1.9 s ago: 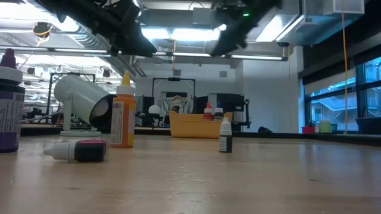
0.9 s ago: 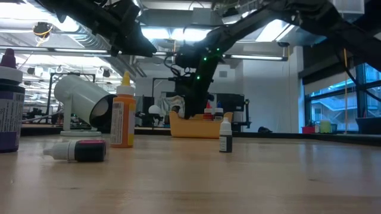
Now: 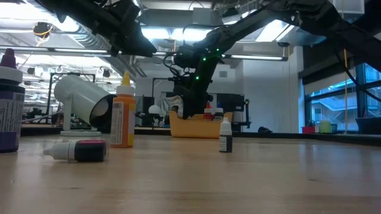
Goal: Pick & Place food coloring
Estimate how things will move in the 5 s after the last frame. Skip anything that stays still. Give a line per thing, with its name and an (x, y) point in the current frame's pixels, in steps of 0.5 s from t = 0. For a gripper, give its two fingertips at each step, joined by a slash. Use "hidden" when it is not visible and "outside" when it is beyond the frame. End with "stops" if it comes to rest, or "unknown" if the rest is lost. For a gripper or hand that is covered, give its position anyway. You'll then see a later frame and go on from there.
orange food coloring bottle: (123, 112) (123, 112) (123, 112) (123, 112) (123, 112) (123, 112) (123, 112) (123, 112) (123, 112) (147, 90) (172, 69)
robot's left gripper: (153, 55)/(156, 52) (153, 55)/(156, 52) (156, 52)/(158, 48) (165, 27)/(165, 19) (166, 21)/(165, 5) (162, 21)/(155, 4) (146, 66)/(136, 56) (136, 100)/(125, 96) (131, 124)/(121, 127) (136, 120)/(132, 122) (169, 93)/(169, 91)
robot's right gripper: (184, 119)/(187, 119) (183, 103)/(188, 103) (202, 60)/(204, 63) (222, 59)/(224, 64) (221, 61)/(224, 66) (221, 62)/(224, 66) (222, 62)/(224, 66) (223, 64)/(225, 68) (224, 65)/(226, 69) (224, 65)/(226, 69) (218, 51)/(218, 57)

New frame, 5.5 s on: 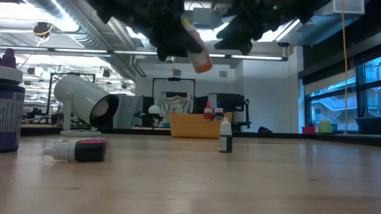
orange food coloring bottle: (196, 47) (195, 47) (195, 46) (196, 44) (197, 46) (206, 53) (214, 61) (210, 84) (205, 108) (208, 116) (210, 123)
robot's left gripper: (200, 55)/(201, 51) (197, 55)/(199, 50) (197, 55)/(199, 51) (199, 53)/(201, 49) (199, 54)/(202, 47) (186, 62)/(189, 55) (190, 46)/(194, 37) stops
robot's right gripper: (216, 38)/(215, 48) (207, 10)/(207, 28) (192, 23)/(190, 36) (187, 28)/(187, 37) (188, 29)/(188, 35) (209, 28)/(210, 32) (209, 52)/(213, 54) (200, 86)/(205, 87) (200, 99)/(206, 100) stops

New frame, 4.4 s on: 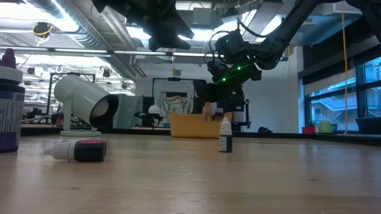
orange food coloring bottle: (207, 114) (211, 122) (205, 127) hidden hidden hidden hidden hidden hidden hidden hidden
robot's left gripper: (190, 47)/(193, 38) (190, 47)/(193, 38) (187, 51)/(191, 42) (186, 53)/(190, 46) (186, 53)/(190, 46) (185, 53)/(190, 46) (185, 50)/(189, 41) (182, 30)/(182, 20) (169, 30)/(167, 18) (157, 26)/(155, 15) (157, 26)/(155, 15)
robot's right gripper: (200, 102)/(207, 102) (201, 102)/(207, 102) (196, 86)/(200, 87) (214, 95)/(217, 96) (215, 96)/(220, 98) (210, 93)/(218, 97) (210, 93)/(218, 98) (204, 75)/(211, 79) (195, 96)/(200, 98) (194, 113)/(200, 113) (193, 115)/(200, 115)

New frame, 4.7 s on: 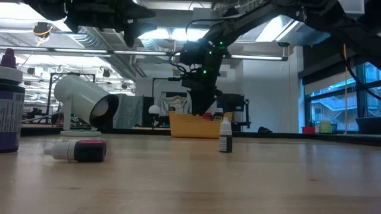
robot's right gripper: (194, 115)/(200, 116) (193, 115)/(199, 115) (192, 115)/(198, 115) (194, 117)/(201, 116) (197, 118)/(202, 115) (201, 131)/(206, 126) (202, 132)/(206, 129) (203, 132)/(205, 130) (203, 132)/(205, 130) (194, 115)/(196, 114) (188, 82)/(190, 85)

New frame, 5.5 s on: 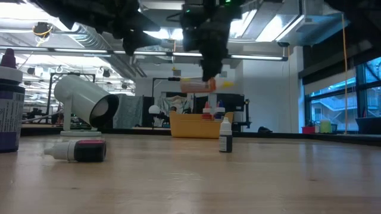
orange food coloring bottle: (205, 85) (217, 69) (218, 61) (214, 54) (210, 48) (208, 41) (208, 40) (206, 37) (206, 39) (208, 32) (210, 31)
robot's left gripper: (161, 42)/(160, 31) (187, 57)/(189, 50) (193, 45)/(194, 49) (192, 38)/(193, 46) (192, 41)/(191, 51) (194, 39)/(190, 51) (195, 38)/(191, 48) (195, 37)/(190, 50) (194, 39)/(190, 49) (194, 39)/(191, 48) (196, 45)/(197, 47)
robot's right gripper: (205, 81)/(205, 85) (215, 65)/(217, 71) (217, 56)/(219, 65) (216, 52)/(219, 62) (207, 41)/(209, 51) (205, 34)/(207, 45) (205, 31)/(207, 42) (205, 29)/(207, 40) (203, 33)/(205, 45) (199, 22)/(199, 43) outside/(208, 5)

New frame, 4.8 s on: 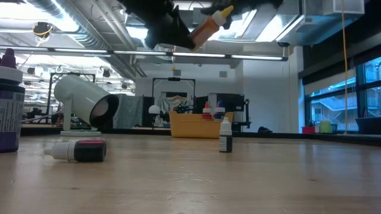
orange food coloring bottle: (210, 27) (211, 36) (214, 30) (215, 24) (215, 24) (216, 27) (215, 46) (212, 74) (209, 103) (209, 110) (209, 112)
robot's left gripper: (193, 40)/(194, 46) (197, 54)/(200, 53) (204, 48)/(208, 42) (208, 42)/(211, 35) (207, 43)/(211, 36) (206, 44)/(211, 36) (186, 63)/(191, 55) stops
robot's right gripper: outside/(201, 12) outside outside/(221, 3) (225, 6)/(218, 19) (220, 12)/(216, 19) (219, 15)/(216, 21) (221, 39)/(221, 43) (210, 87)/(212, 87) (206, 103)/(208, 102) (206, 106)/(209, 106) (206, 108)/(208, 108)

